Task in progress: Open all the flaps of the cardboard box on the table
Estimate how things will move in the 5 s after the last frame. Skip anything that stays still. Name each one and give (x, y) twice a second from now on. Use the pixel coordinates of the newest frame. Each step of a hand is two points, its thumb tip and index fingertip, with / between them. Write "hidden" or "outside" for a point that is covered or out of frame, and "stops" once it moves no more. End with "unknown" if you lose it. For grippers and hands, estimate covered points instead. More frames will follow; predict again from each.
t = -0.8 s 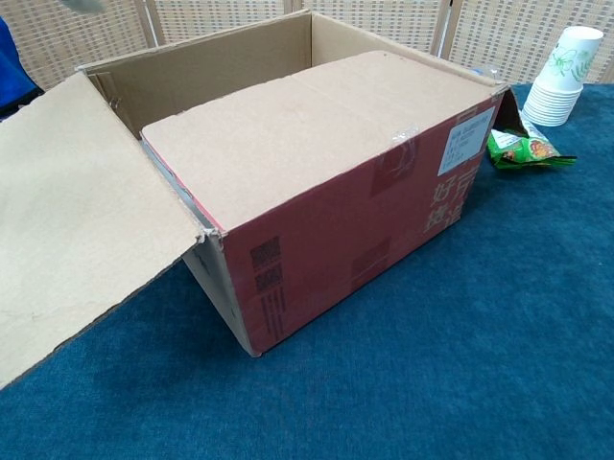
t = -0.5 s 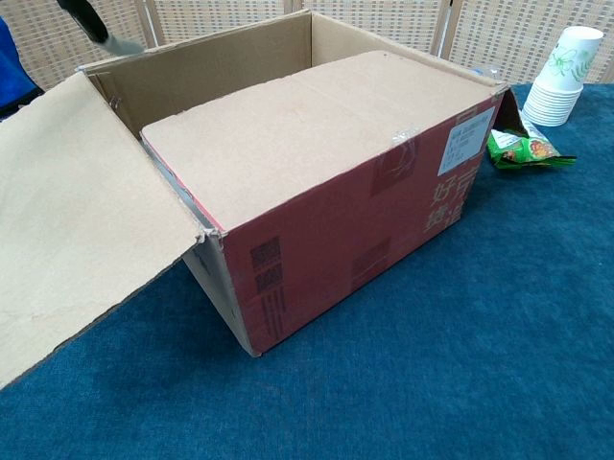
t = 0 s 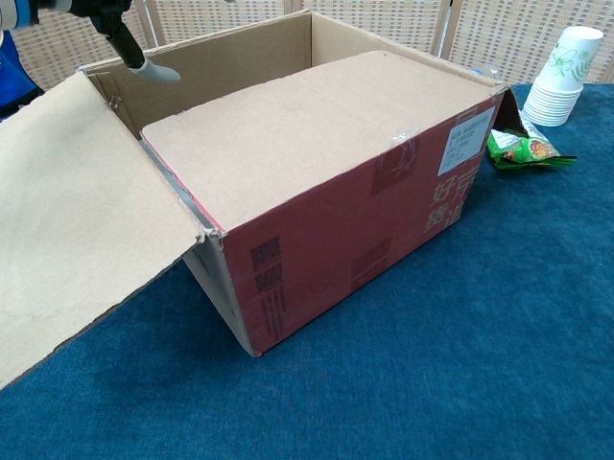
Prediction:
five-fingered robot hand: (178, 78)/(236, 0) (177, 84)/(235, 0) (214, 76)/(255, 0) (234, 89)/(265, 32) (253, 88)/(280, 34) (259, 95)/(289, 39) (273, 94)/(304, 40) (295, 74)/(321, 17) (340, 19)/(363, 0) outside outside

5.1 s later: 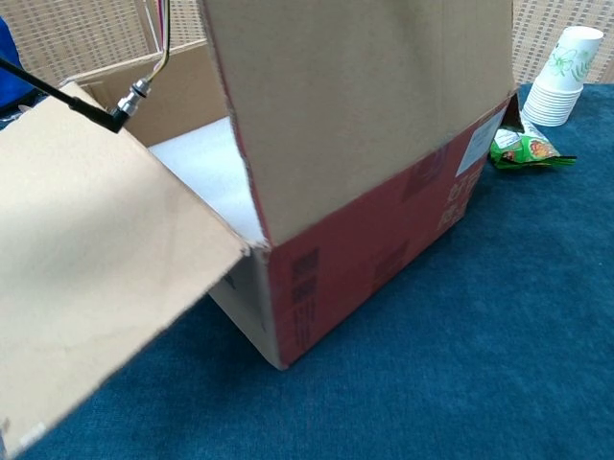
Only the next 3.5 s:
red and brown cardboard box: (273, 180) (276, 193) (277, 194) (279, 198) (288, 215) (291, 225) stops
five-fingered robot hand: outside outside outside (486, 95)/(497, 10) (486, 117)/(503, 20) (474, 114)/(498, 14) (335, 43)/(369, 0) (104, 7)/(149, 0)

